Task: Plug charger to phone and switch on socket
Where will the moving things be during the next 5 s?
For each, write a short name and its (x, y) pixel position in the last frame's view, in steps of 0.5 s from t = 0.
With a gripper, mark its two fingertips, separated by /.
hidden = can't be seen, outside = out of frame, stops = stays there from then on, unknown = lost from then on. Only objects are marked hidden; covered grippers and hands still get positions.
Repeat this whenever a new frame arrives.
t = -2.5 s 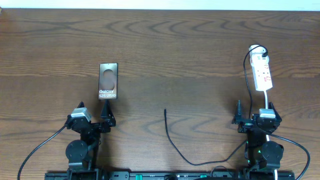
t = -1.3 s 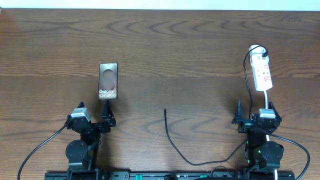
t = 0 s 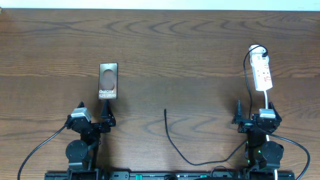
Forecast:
robot's left gripper: (83, 104)/(107, 102) (83, 104)/(107, 102) (83, 104)/(107, 102) (73, 96)/(101, 95) (78, 73)/(104, 71) (86, 76)/(111, 73) (91, 83)/(114, 80) (92, 78)/(115, 76) (93, 80)/(116, 79) stops

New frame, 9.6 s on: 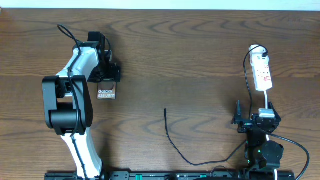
Galaxy smartphone: (107, 81) (106, 81) (106, 81) (106, 81) (103, 73) (115, 66) (127, 59) (129, 55) (127, 58) (124, 77) (128, 85)
robot's left gripper: (97, 80)/(117, 81) (98, 80)/(115, 81) (99, 80)/(114, 81) (99, 80)/(114, 81) (98, 76)/(114, 76) (95, 64)/(113, 63) (125, 63)/(134, 50) (129, 62)/(129, 42) (128, 61)/(128, 41) (115, 85)/(122, 69) (119, 90)/(128, 75)

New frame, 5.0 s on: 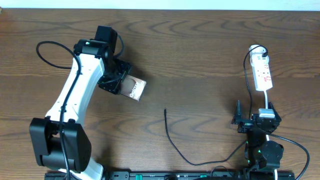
Galaxy smartphone: (128, 85) (129, 83) (128, 82) (128, 81) (131, 82) (135, 83) stops
robot's left gripper: (119, 90)/(128, 75) (120, 88)/(128, 72) (121, 88)/(127, 71) (123, 88)/(125, 71) (128, 90)/(131, 72) (133, 90)/(136, 73) (134, 90)/(138, 73) stops
robot's right gripper: (239, 102)/(268, 103) (240, 95)/(268, 95) (207, 45)/(214, 50) (165, 55)/(168, 64) (142, 69)/(150, 76) (135, 76)/(144, 81) (136, 80)/(142, 84) (136, 82)/(140, 84) (137, 82)/(139, 83) stops

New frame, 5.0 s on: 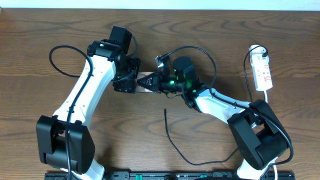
Galaxy smartphone: (137, 82) (162, 63) (170, 48) (156, 42) (152, 43) (150, 44) (147, 45) stops
robot's left gripper: (134, 90)/(139, 72) (137, 81)/(146, 61) (137, 45)/(148, 29) (142, 49)/(151, 33) (142, 46)/(150, 28) (142, 43)/(148, 29) (142, 39)/(146, 28) (142, 39)/(146, 29) (142, 38)/(145, 30) (142, 37)/(144, 33) (143, 36)/(143, 35)
robot's right gripper: (139, 82)/(139, 82) (165, 63)/(165, 63) (176, 42)/(175, 42) (160, 42)/(160, 43) (150, 46)/(150, 46) (150, 44)/(150, 45) (148, 48)/(148, 48) (149, 46)/(149, 47) (146, 48)/(146, 49) stops

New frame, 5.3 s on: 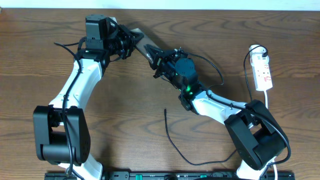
Galaxy smartphone: (145, 46) (138, 45) (120, 43) (102, 43) stops
robot's left gripper: (143, 36)/(143, 35) (142, 36)/(143, 35) (104, 32)/(104, 31) stops
robot's right gripper: (146, 47)/(146, 48) (148, 38)/(142, 58) (149, 48)/(150, 68) (159, 57)/(175, 65) (165, 75)/(188, 75) (161, 109)/(184, 107) (159, 118)/(181, 118) (161, 116)/(179, 117) (164, 115)/(174, 115) (168, 114)/(170, 115) (173, 121)/(173, 121)

